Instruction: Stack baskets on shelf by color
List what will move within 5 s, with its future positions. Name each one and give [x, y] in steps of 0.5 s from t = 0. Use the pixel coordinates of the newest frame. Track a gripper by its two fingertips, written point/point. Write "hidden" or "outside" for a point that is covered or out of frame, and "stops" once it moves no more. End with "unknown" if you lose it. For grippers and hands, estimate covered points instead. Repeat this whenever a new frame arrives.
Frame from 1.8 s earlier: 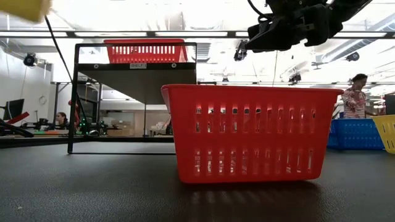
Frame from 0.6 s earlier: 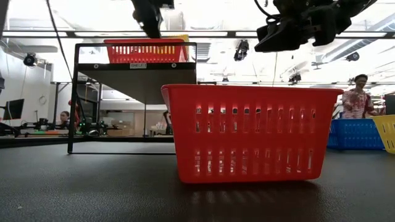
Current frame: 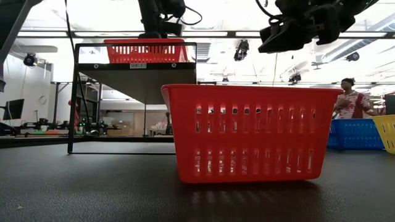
left gripper: [154, 67]/[157, 67] [152, 65]/[158, 68] [152, 45]/[159, 48] outside outside outside outside outside outside outside outside
right gripper: [258, 50]/[264, 52] [260, 53]/[268, 55] [260, 54]/[270, 57] [260, 55]/[271, 62] [256, 55]/[281, 64] [250, 52]/[291, 60] [259, 71]/[282, 76] [264, 96]/[274, 98] [259, 114]/[272, 114] [257, 129]/[270, 129] [257, 130]/[263, 130]

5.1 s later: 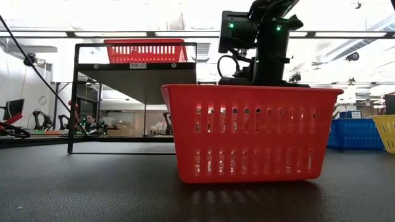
red plastic basket: hidden [256, 104] [246, 64] [231, 24] [199, 9] [166, 14] [154, 24] [152, 31] [151, 34] [150, 45] [149, 51]
right gripper: [257, 130]/[261, 130] [255, 100]/[258, 100] [247, 53]/[250, 53] [238, 11]/[241, 10] outside [169, 2]/[172, 2] [163, 18]/[166, 18] [156, 17]/[160, 19] [148, 10]/[154, 13] [144, 17]/[148, 20] [163, 18]/[167, 21]

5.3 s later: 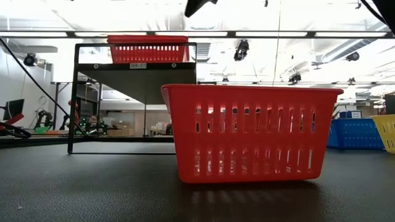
blue plastic basket: [352, 134] [352, 134] [352, 134] [352, 134] [352, 134] [352, 134] [352, 134] [352, 134] [341, 130] [306, 106] [246, 64]
right gripper: [185, 15]/[188, 17] [206, 24]/[209, 25] [244, 51]/[248, 51] [283, 77]/[287, 77] [308, 99]/[315, 99] [310, 114]/[324, 113] [312, 127]/[325, 125] [315, 131]/[321, 131] [308, 124]/[312, 124] [285, 97]/[288, 97] [241, 56]/[244, 56]

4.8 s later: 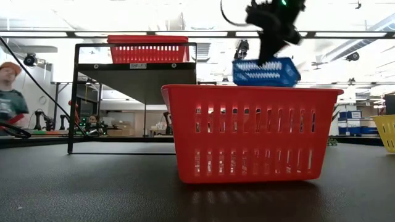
blue plastic basket: [266, 73] [217, 49] [192, 44] [168, 39] hidden hidden hidden hidden hidden hidden hidden
right gripper: [258, 65]/[261, 65] [215, 42]/[218, 42] [191, 39]/[194, 39] [167, 36]/[170, 36] [162, 49]/[165, 50] [157, 51]/[164, 55] [157, 38]/[164, 43] [170, 28]/[173, 31] [195, 19]/[199, 21] [213, 9]/[221, 14] [219, 15]/[239, 26]

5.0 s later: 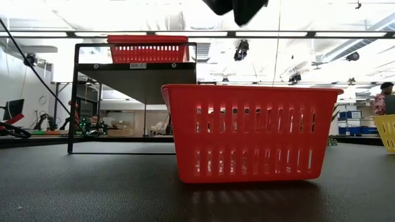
red plastic basket: [251, 133] [251, 133] [251, 133] [252, 133] [243, 119] [201, 58] [196, 36] [191, 13] [182, 2] [165, 17] [161, 21]
right gripper: [219, 15]/[239, 26] [249, 35]/[257, 35] [260, 70]/[294, 75] [257, 111]/[282, 112] [267, 121]/[272, 120] [265, 72]/[269, 70] outside outside outside [169, 14]/[173, 15] [166, 21]/[170, 23]

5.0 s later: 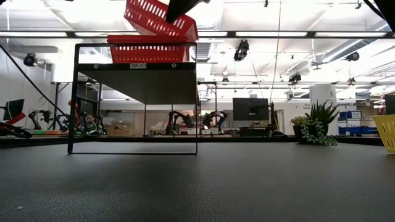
red plastic basket: [161, 21] [151, 42] [149, 47] [146, 47] stops
right gripper: [166, 21]/[170, 23] [168, 17]/[173, 21] [178, 23]/[182, 26] [187, 45]/[191, 47] [194, 36]/[198, 38] [188, 24]/[192, 27] [175, 28]/[180, 31] [176, 32]/[180, 34] [181, 30]/[185, 32] [205, 25]/[209, 28] [248, 25]/[252, 26]

